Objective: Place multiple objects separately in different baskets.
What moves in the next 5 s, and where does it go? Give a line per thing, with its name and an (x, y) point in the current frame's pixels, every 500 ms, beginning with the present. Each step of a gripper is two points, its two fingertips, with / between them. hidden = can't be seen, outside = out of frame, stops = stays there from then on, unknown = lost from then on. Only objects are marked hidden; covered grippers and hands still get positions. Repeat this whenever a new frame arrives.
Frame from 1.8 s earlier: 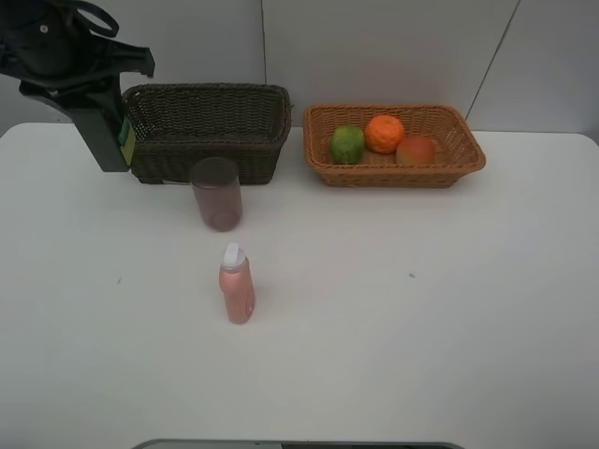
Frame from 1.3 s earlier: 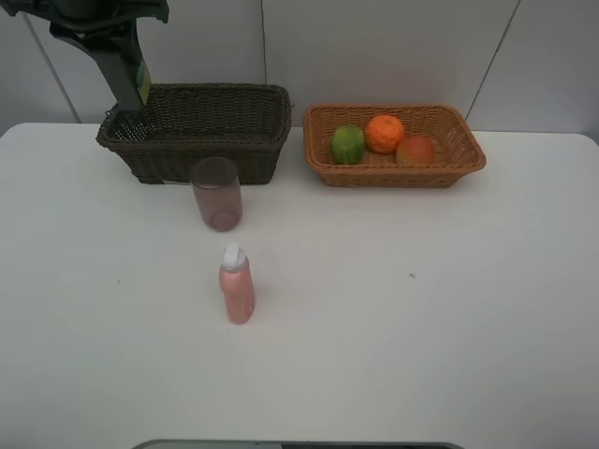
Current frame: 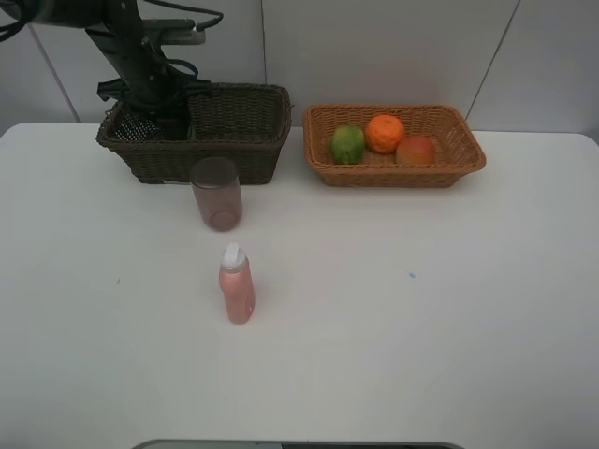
translucent mauve cup: (217, 194) (217, 194) (217, 194) (217, 194) (217, 194) (217, 194) (217, 194) (217, 194) (217, 194) (211, 196) (205, 187)
black robot gripper: (155, 118)/(186, 122) (145, 91)/(189, 93) (135, 64)/(192, 64) (157, 106)/(215, 110) (156, 154)/(216, 157) (148, 172)/(209, 173) (150, 181)/(211, 180) (154, 191)/(213, 188) (159, 201)/(214, 196) (176, 201)/(198, 195) (178, 191)/(189, 184)

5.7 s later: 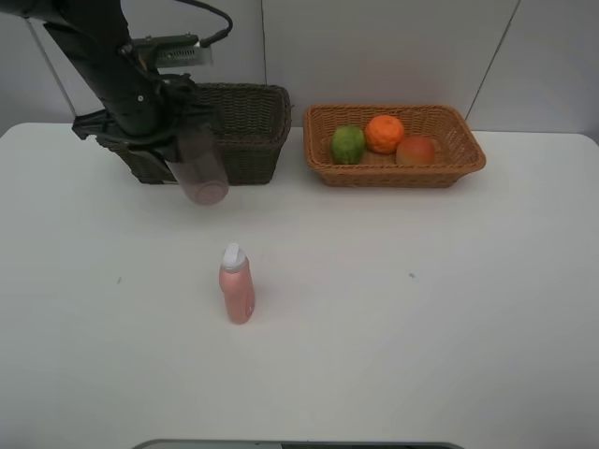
translucent mauve cup: (197, 166) (208, 127) (218, 87) (232, 110) (236, 122) stops
black robot gripper: (168, 169)/(180, 163) (178, 127)/(189, 122) (188, 84)/(199, 82) (206, 103)/(216, 103) (213, 116)/(223, 117) (201, 112)/(234, 115) (186, 85)/(250, 95) (190, 83)/(255, 100) (187, 139)/(255, 156) (185, 188)/(257, 203) (187, 231)/(259, 246)

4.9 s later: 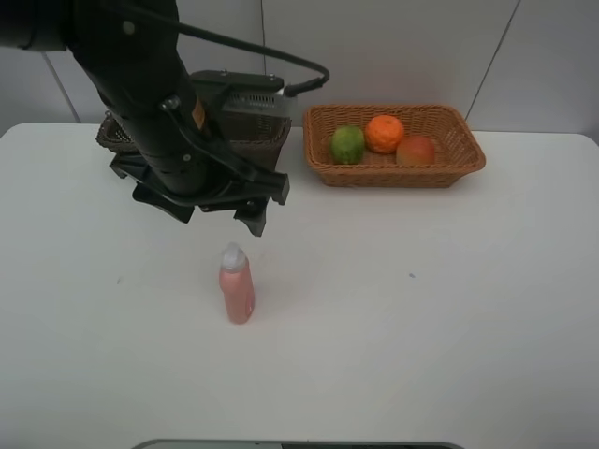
pink bottle with white cap: (237, 284) (237, 284) (237, 284) (235, 285) (232, 287) (235, 262) (207, 185) (148, 117) (101, 79) (127, 93) (140, 112)
black robot gripper: (185, 223)/(258, 236) (190, 256)/(260, 273) (197, 277)/(262, 294) (207, 283)/(258, 298) (214, 285)/(246, 296) (215, 259)/(249, 269) (183, 180)/(220, 188) (124, 113)/(160, 116) (79, 77)/(114, 77) (109, 91)/(138, 93) (122, 109)/(150, 112)

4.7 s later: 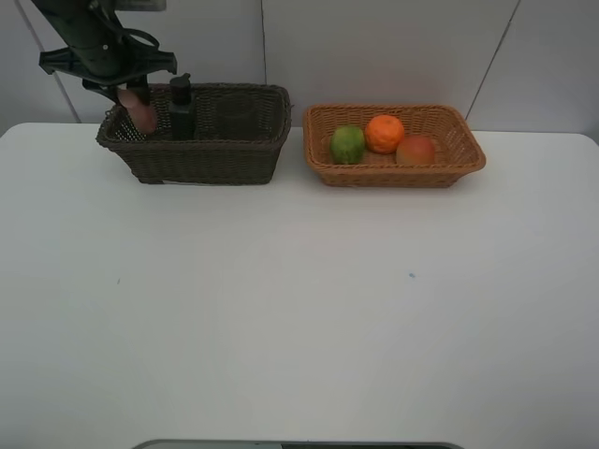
pink bottle with white cap: (137, 105) (144, 118) (152, 122) (160, 126) (166, 129) stops
black robot gripper: (119, 103)/(147, 105) (123, 114)/(152, 117) (99, 100)/(142, 103) (74, 86)/(132, 88) (55, 75)/(124, 77) outside outside outside outside outside outside

